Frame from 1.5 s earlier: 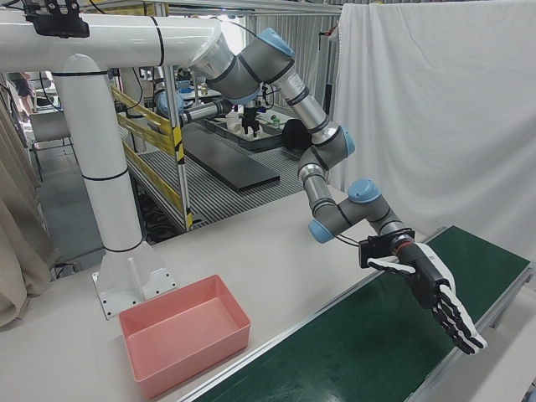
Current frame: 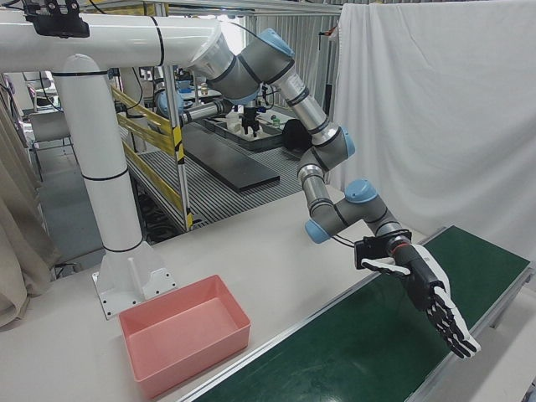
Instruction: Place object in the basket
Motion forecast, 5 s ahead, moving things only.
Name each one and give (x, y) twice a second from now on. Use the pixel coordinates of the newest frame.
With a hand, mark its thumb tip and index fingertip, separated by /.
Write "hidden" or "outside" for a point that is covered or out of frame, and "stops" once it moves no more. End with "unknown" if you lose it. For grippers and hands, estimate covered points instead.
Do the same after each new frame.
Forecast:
five-fingered robot hand: (363, 262)/(478, 348) (362, 261)/(477, 348) (361, 261)/(476, 347) (359, 259)/(475, 345) (358, 257)/(473, 343) (358, 256)/(472, 342) (358, 257)/(472, 342) (349, 268)/(458, 353) (342, 278)/(449, 361) (348, 279)/(459, 357) (353, 280)/(468, 353)

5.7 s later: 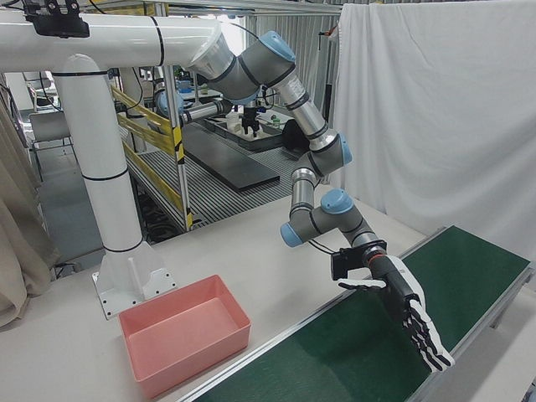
clear plastic bottle with red cap: hidden hidden hidden hidden hidden hidden (198, 400) (221, 397) (243, 393) (260, 387) (277, 381)
five-fingered robot hand: (339, 283)/(453, 362) (337, 284)/(451, 364) (335, 284)/(448, 366) (333, 285)/(446, 367) (333, 284)/(448, 362) (333, 284)/(450, 358) (332, 285)/(450, 355) (321, 291)/(435, 366) (318, 293)/(431, 370) (312, 296)/(425, 372) (305, 299)/(418, 375)

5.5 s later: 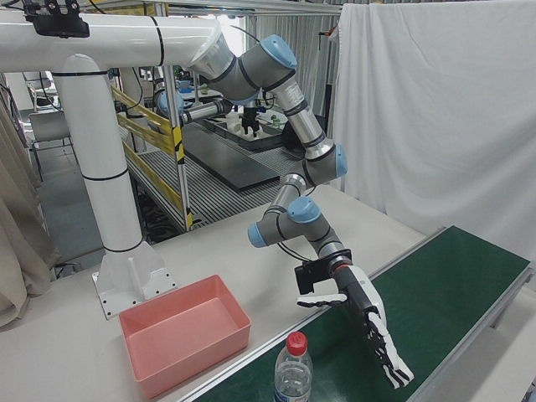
clear plastic bottle with red cap: (293, 376) (306, 368) (319, 361) (333, 348) (348, 332) (354, 314) (312, 290) (269, 267) (235, 246) (227, 240) (216, 253)
five-fingered robot hand: (298, 301)/(411, 377) (292, 307)/(403, 386) (285, 313)/(395, 395) (299, 318)/(386, 380) (328, 323)/(375, 348) (346, 324)/(359, 317) (300, 295)/(311, 289) (255, 266)/(262, 262) (215, 241)/(223, 239) (199, 235)/(218, 231) (192, 223)/(216, 229)

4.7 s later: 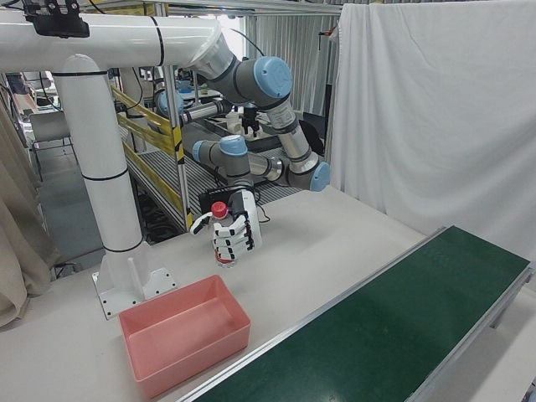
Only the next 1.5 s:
clear plastic bottle with red cap: (224, 236) (209, 268) (195, 300) (182, 329)
five-fingered robot hand: (192, 231)/(215, 228) (192, 216)/(216, 230) (191, 201)/(216, 233) (191, 187)/(217, 235)

